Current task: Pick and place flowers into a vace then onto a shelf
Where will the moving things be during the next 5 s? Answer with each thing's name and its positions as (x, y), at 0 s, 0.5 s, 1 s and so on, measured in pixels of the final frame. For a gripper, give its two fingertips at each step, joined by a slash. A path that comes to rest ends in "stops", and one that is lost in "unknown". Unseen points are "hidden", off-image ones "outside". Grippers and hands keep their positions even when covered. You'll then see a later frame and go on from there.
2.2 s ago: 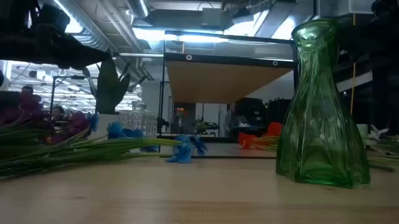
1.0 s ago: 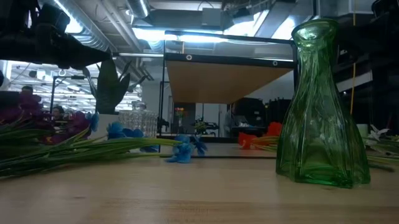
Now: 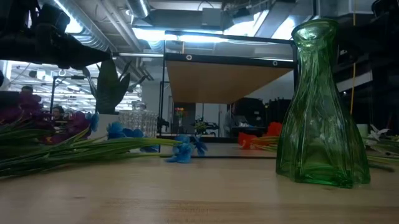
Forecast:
robot's left gripper: (110, 56)/(110, 56) (110, 56)/(110, 56) (110, 56)/(110, 56) (110, 56)/(110, 56) (110, 56)/(110, 56) (110, 56)/(110, 56) (110, 56)/(110, 56) (110, 56)/(110, 56) (110, 56)/(110, 56) (108, 40)/(108, 40) (117, 34)/(117, 34)
robot's right gripper: (326, 32)/(326, 32) (326, 32)/(326, 32) (326, 32)/(326, 32) (326, 32)/(326, 32) (326, 32)/(326, 32) (326, 32)/(326, 32) (326, 32)/(326, 32) (326, 32)/(326, 32) (322, 35)/(322, 35) (317, 33)/(317, 33) (310, 29)/(310, 30)

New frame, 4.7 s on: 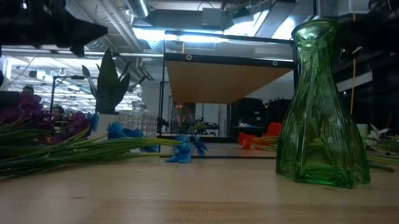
robot's left gripper: (108, 29)/(108, 29) (126, 33)/(126, 33) (141, 42)/(141, 42) (144, 35)/(144, 35) (145, 32)/(145, 32) stops
robot's right gripper: (316, 29)/(316, 29) (304, 29)/(304, 29) (294, 36)/(294, 36) (289, 36)/(289, 36) (301, 30)/(301, 30) (333, 29)/(333, 29) outside outside outside outside outside

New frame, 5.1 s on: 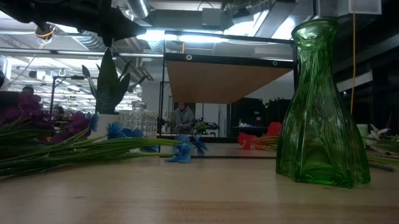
red flower bunch: (299, 142) (299, 142) (299, 142) (299, 142) (299, 142) (299, 142) (297, 142) (289, 141) (277, 139) stops
white flower bunch: (377, 143) (377, 143) (377, 143) (377, 143) (377, 143) (377, 143) (358, 144) (328, 146) (323, 146) stops

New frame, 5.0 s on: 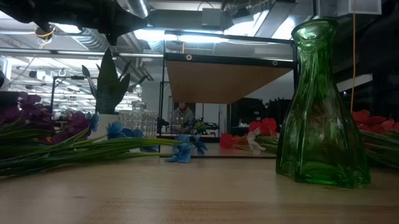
green glass vase: (321, 111) (321, 111) (321, 111) (321, 111) (321, 111) (321, 111) (314, 110) (304, 110) stops
large red flower bunch: (369, 136) (368, 125) (367, 115) (362, 103) (338, 84) (315, 64) (286, 38) (247, 14) (203, 9) hidden (365, 12)
robot's right gripper: outside outside outside outside outside (315, 79)/(316, 79) (335, 38)/(336, 38) outside outside outside outside

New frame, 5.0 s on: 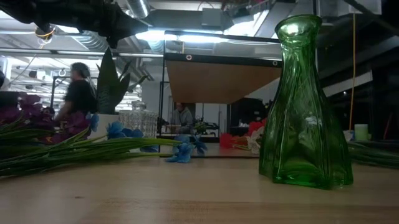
large red flower bunch: (365, 12) hidden hidden hidden (293, 5) (293, 11) (299, 16) (290, 34) (286, 48) (289, 54) (298, 56)
robot's left gripper: (147, 28)/(147, 28) (150, 29)/(150, 29) (146, 17)/(146, 17) outside outside outside outside outside outside outside outside
robot's right gripper: outside (367, 11)/(367, 11) outside outside outside outside outside outside outside outside outside

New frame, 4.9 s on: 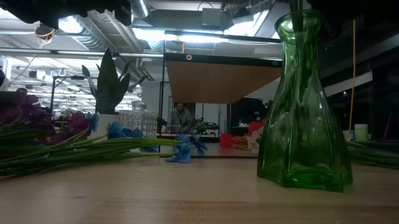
large red flower bunch: (298, 56) (296, 56) (293, 56) (289, 56) (291, 61) stops

